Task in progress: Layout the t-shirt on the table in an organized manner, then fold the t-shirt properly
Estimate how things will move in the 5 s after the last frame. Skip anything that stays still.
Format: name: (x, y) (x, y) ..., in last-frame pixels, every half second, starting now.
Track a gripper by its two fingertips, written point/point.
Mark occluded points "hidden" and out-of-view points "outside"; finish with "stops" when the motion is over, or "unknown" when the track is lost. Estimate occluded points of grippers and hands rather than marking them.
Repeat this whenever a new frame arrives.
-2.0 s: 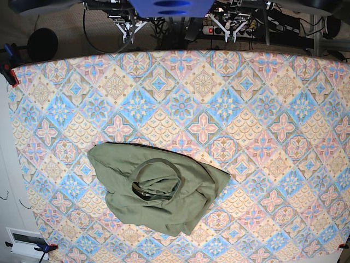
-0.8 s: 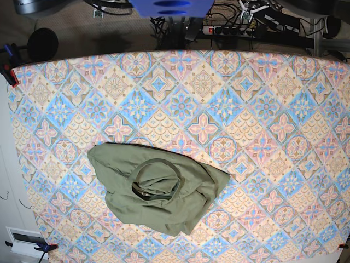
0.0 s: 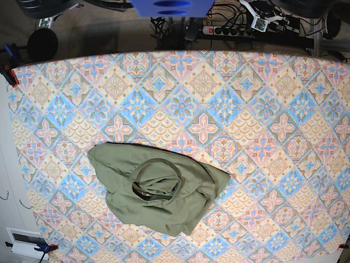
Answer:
robot's left gripper: (252, 29)/(252, 29) (255, 65)/(255, 64) (254, 101)/(254, 101) (253, 129)/(253, 129) (258, 127)/(248, 126) (258, 127)/(248, 126) (258, 126)/(247, 125) (258, 124)/(247, 123) (257, 120)/(247, 119) stops
robot's right gripper: (54, 16)/(54, 16) (63, 59)/(63, 59) (101, 111)/(101, 111) (127, 162)/(121, 162) (130, 184)/(118, 185) (145, 175)/(131, 177) (141, 178)/(137, 179) (132, 172)/(129, 172) (134, 182)/(117, 184) (130, 188)/(113, 189) (136, 184)/(126, 186)

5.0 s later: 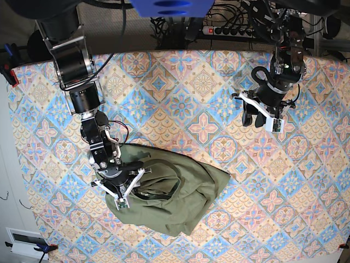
olive green t-shirt: (158, 186) (157, 186) (144, 178) (115, 158) (114, 157) (115, 157) (115, 157) (115, 157) (115, 158) (115, 156) (104, 150)
robot's left gripper: (256, 121)/(245, 120) (255, 121)/(245, 121) (258, 138)/(247, 137) (259, 162)/(248, 163) (211, 156)/(201, 154) (207, 152)/(197, 151) (207, 152)/(198, 151) (207, 152)/(198, 151) (207, 148)/(197, 147) (216, 151)/(206, 150) (219, 154)/(210, 153)
robot's right gripper: (136, 184)/(126, 186) (117, 179)/(116, 179) (80, 145)/(79, 145) (32, 125)/(28, 124) (69, 136)/(54, 136) (106, 160)/(91, 162) (127, 153)/(112, 158) (127, 158)/(118, 162) (121, 168)/(120, 168) (80, 139)/(79, 139) (23, 126)/(22, 126)

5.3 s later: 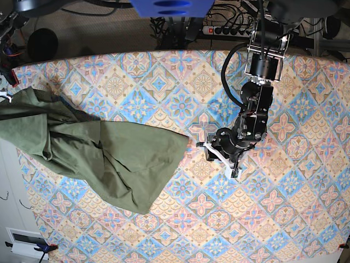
olive green t-shirt: (95, 146) (81, 139) (86, 139) (108, 135) (130, 131) (148, 122) (155, 112) (157, 112) (157, 112) (165, 118) (160, 152)
robot's left gripper: (218, 154)/(209, 153) (200, 168)/(191, 167) (172, 163)/(160, 161) (151, 145)/(151, 145) (219, 156)/(219, 156) (258, 88)/(257, 88) (276, 107)/(263, 100) (248, 160)/(235, 160) (217, 155)/(207, 152) (218, 162)/(217, 162) (241, 234)/(240, 234)
robot's right gripper: outside outside outside (1, 119)/(1, 119) (18, 124)/(17, 124) (23, 124)/(22, 124) (26, 122)/(25, 121) (31, 127)/(30, 126) (35, 128)/(34, 128) (34, 128)/(34, 128) (27, 151)/(26, 150)

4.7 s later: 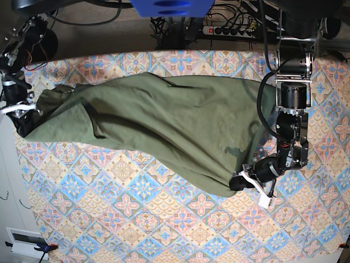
olive green t-shirt: (170, 121) (153, 173) (137, 211) (150, 194) (173, 148) (174, 140) (174, 141) (174, 141) (175, 140) (181, 134) (184, 131)
robot's left gripper: (232, 184)/(232, 184) (242, 261)/(242, 261) outside (271, 186)/(271, 186) (272, 102)/(272, 102) (288, 91)/(276, 89) (275, 121)/(266, 124) (259, 120)/(248, 122) (254, 117)/(254, 117) (268, 111)/(268, 111) (279, 118)/(278, 118)
robot's right gripper: (33, 135)/(32, 134) (26, 188)/(25, 188) (23, 262)/(22, 262) (39, 174)/(39, 174) (62, 112)/(62, 112) (62, 105)/(61, 105) (65, 103)/(64, 103) (64, 111)/(64, 111) (64, 112)/(64, 112) (64, 109)/(63, 109) (63, 113)/(63, 113)

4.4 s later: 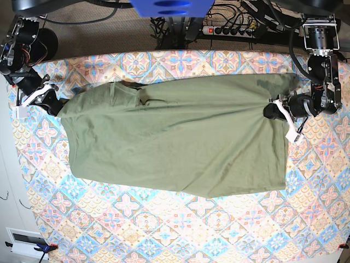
olive green t-shirt: (180, 135) (183, 132) (186, 129) (188, 127) (188, 127) (188, 127) (188, 127) (188, 127) (188, 126) (188, 125) (189, 123)
robot's left gripper: (266, 109)/(266, 109) (278, 118)/(278, 118) (280, 103)/(279, 103) (284, 94)/(278, 91) (271, 77)/(265, 74) (254, 58)/(253, 58) (261, 65)/(260, 65) (285, 76)/(272, 72) (278, 56)/(265, 52) (256, 45)/(256, 45) (276, 39)/(275, 38)

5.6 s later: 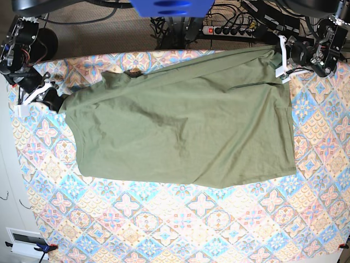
robot's left gripper: (281, 44)/(280, 44) (284, 47)/(279, 43) (304, 83)/(298, 81) (295, 109)/(286, 112) (284, 139)/(273, 143) (285, 131)/(274, 136) (285, 126)/(274, 131) (273, 124)/(262, 129) (267, 137)/(266, 137) (280, 140)/(275, 145) (284, 131)/(275, 139)
robot's right gripper: (66, 102)/(65, 102) (62, 82)/(61, 82) (51, 82)/(45, 81) (53, 112)/(45, 111) (68, 127)/(59, 128) stops

